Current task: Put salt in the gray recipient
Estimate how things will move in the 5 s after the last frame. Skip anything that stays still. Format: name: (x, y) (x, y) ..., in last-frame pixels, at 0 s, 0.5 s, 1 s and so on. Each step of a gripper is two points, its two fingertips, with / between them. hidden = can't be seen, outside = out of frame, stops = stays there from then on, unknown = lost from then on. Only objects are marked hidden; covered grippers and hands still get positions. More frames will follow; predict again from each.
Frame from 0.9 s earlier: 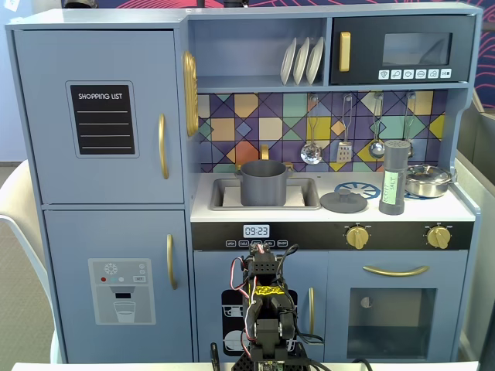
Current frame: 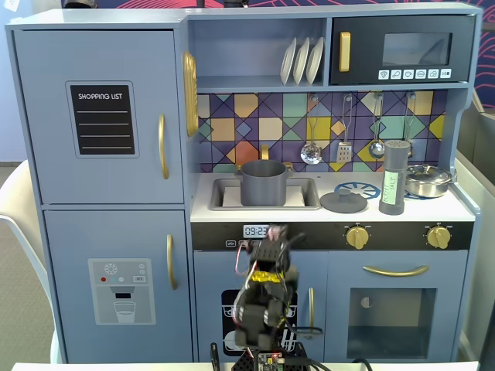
gray salt shaker with green label: (394, 177) (394, 177) (394, 177) (394, 176) (394, 174) (394, 172) (311, 129) (275, 132) (239, 134) (244, 138) (238, 131)
black robot gripper: (274, 249)/(283, 250) (318, 217)/(332, 219) (362, 186)/(382, 189) (376, 176)/(397, 179) (381, 172)/(403, 175) (387, 168)/(410, 170) (305, 121)/(319, 138) (276, 122)/(277, 139) (247, 124)/(234, 141) (252, 128)/(238, 145) (248, 121)/(233, 138)

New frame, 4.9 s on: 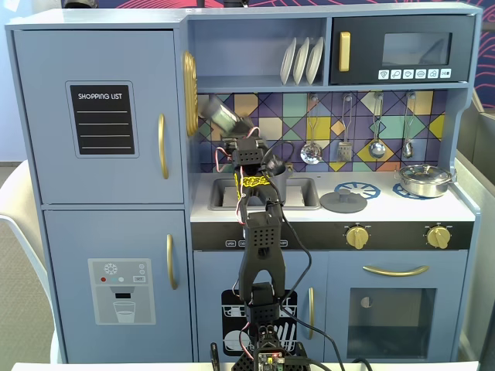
gray salt shaker with green label: (236, 129) (244, 138) (285, 115) (342, 143) (388, 166) (389, 171) (390, 176) stops
black robot gripper: (247, 120)/(231, 137) (252, 128)/(237, 145) (283, 104)/(288, 124) (336, 136)/(351, 145) (379, 163)/(402, 163) (380, 168)/(406, 170) (382, 174)/(409, 178) (376, 178)/(401, 182) (296, 229)/(316, 234) (269, 255)/(281, 257) (262, 266)/(270, 266)

